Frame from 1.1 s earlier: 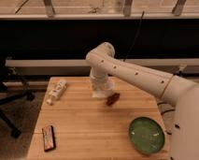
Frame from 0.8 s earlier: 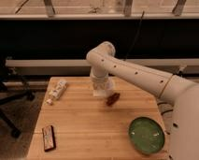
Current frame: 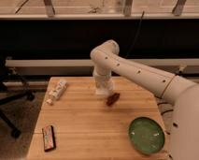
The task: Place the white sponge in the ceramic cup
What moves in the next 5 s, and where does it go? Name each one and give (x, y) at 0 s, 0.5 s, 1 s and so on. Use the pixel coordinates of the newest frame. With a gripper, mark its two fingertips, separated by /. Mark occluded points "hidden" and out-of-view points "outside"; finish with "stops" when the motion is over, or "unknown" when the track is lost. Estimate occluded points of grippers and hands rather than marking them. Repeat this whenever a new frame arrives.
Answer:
white sponge: (102, 89) (103, 90) (103, 94) (101, 105) (100, 107) stops
robot's right gripper: (106, 89)/(95, 89) (109, 88)/(93, 88) (110, 87)/(93, 88) (112, 87)/(92, 87) (112, 90)/(92, 90) (112, 91)/(91, 91) (112, 93)/(91, 93) (111, 95)/(91, 95) (111, 99)/(91, 98) (109, 103)/(90, 103) (109, 107)/(90, 107)

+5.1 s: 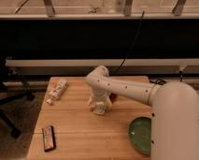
white sponge: (100, 107) (99, 108) (102, 105) (104, 102) (107, 97) (110, 92) (112, 89) (111, 85) (109, 81) (108, 80) (108, 80)
robot's right gripper: (109, 108)/(90, 108) (106, 110)/(92, 111) (101, 111)/(98, 111) (103, 105)/(102, 105) (107, 100)/(106, 100) (110, 93)/(109, 93) (111, 92)/(110, 92) (111, 87)/(110, 87) (112, 85)/(106, 85) (117, 83)/(99, 83) (118, 82)/(98, 82)

